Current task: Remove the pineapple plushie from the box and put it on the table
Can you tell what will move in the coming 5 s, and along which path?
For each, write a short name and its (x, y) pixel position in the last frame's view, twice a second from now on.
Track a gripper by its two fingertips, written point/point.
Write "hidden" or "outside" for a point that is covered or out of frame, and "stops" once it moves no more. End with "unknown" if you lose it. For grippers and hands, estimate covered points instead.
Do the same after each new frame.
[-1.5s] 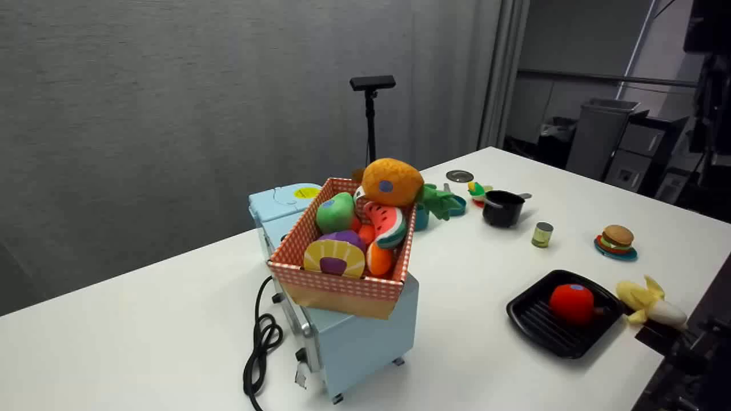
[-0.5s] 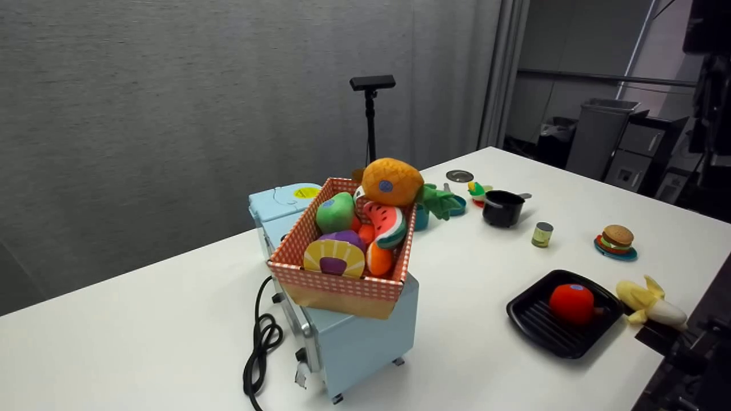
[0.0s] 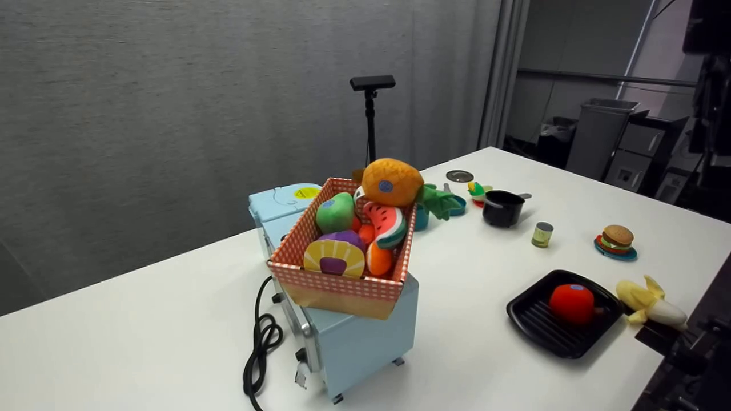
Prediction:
gripper: (701, 150)/(712, 183) (701, 150)/(712, 183) (700, 151)/(710, 185) (700, 152)/(710, 186) (679, 147)/(687, 180) (653, 139)/(659, 171) (653, 140)/(659, 171) (655, 143)/(665, 176) (653, 150)/(674, 184) (648, 153)/(678, 187) (618, 126)/(637, 150)

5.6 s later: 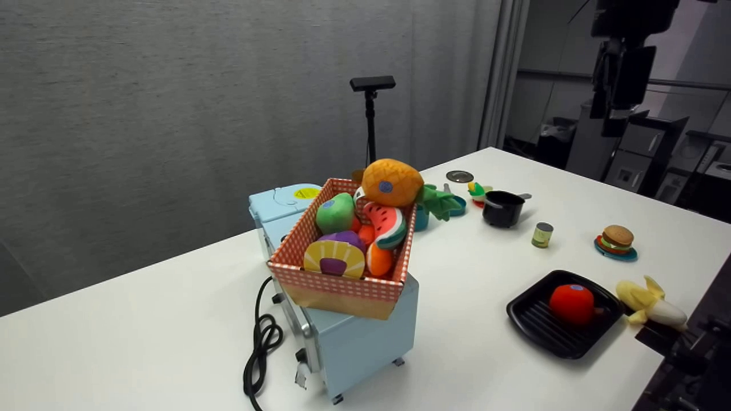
pineapple plushie: (403, 187) (403, 187) (403, 187) (403, 187) (403, 187) (403, 187) (404, 187) (405, 182) (406, 168) (412, 145) (429, 116)
gripper: (598, 116)/(610, 134) (601, 116)/(617, 136) (535, 132)/(558, 161) (490, 130)/(509, 158) (454, 126)/(467, 150) (424, 139)/(431, 159) (407, 156)/(411, 174) (402, 168)/(403, 183) (401, 163)/(401, 169) (408, 135)/(407, 137) (428, 102)/(427, 104)

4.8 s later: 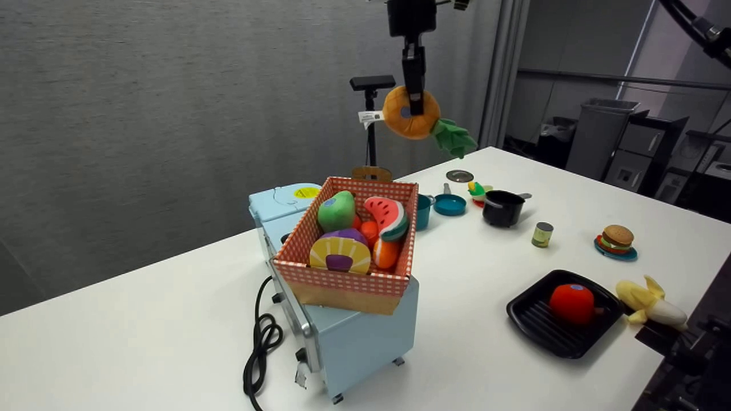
pineapple plushie: (423, 120) (440, 111) (437, 119) (432, 128) (425, 131) (419, 128) (416, 124) (411, 119) (405, 117) (401, 128) (395, 275)
gripper: (419, 111)/(418, 113) (438, 102)/(437, 103) (438, 115)/(436, 116) (431, 122)/(429, 123) (425, 123)/(423, 125) (422, 123)/(419, 125) (418, 116)/(415, 117) (415, 112)/(411, 113) (409, 111)/(405, 112) (411, 109)/(395, 111) (407, 108)/(388, 110)

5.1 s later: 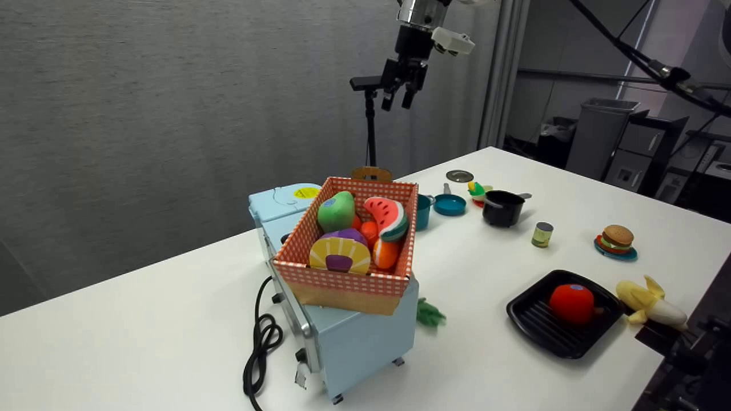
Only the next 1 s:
pineapple plushie: (394, 299) (414, 291) (415, 290)
gripper: (407, 108)/(388, 110) (391, 107)/(373, 105) (391, 107)/(372, 105)

